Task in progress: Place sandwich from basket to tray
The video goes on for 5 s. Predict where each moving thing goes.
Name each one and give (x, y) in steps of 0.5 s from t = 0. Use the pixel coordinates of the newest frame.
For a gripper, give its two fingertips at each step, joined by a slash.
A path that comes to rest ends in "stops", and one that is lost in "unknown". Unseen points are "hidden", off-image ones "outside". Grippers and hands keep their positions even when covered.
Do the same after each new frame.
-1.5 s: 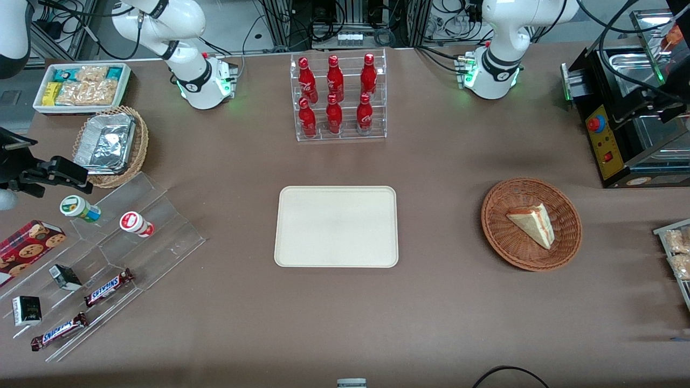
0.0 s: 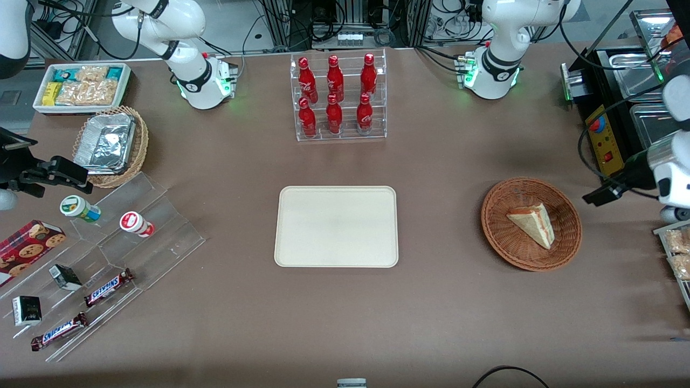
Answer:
triangular sandwich: (534, 224) (534, 224) (534, 224) (534, 224) (534, 225) (527, 222) (508, 213) (470, 212) (418, 219) (392, 223) (381, 225)
gripper: (587, 198)/(613, 177) (565, 224)/(580, 199) (544, 235)/(558, 210) (535, 230)/(549, 206) (530, 224)/(543, 204) (529, 214)/(534, 208) (517, 201)/(522, 197) (468, 192)/(473, 190) (411, 200)/(416, 198) (383, 210)/(389, 209) (372, 212)/(377, 212)

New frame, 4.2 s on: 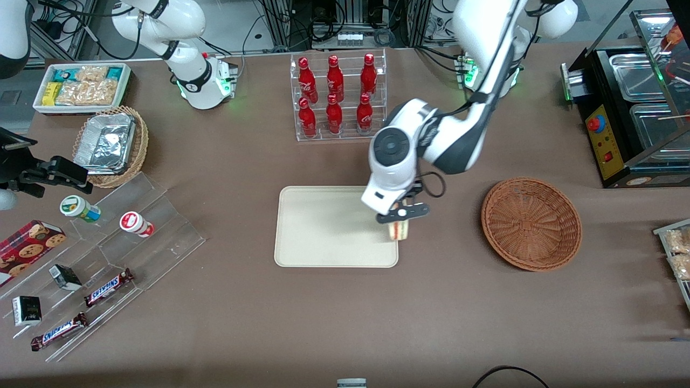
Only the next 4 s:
triangular sandwich: (398, 222) (388, 224) (377, 226) stops
gripper: (394, 202)/(399, 200) (378, 212)/(383, 211) (372, 213)/(378, 213) (364, 215)/(387, 212) (365, 207)/(397, 202) (409, 181)/(445, 170) (466, 173)/(505, 161) (553, 159)/(598, 149) (598, 128)/(644, 122)

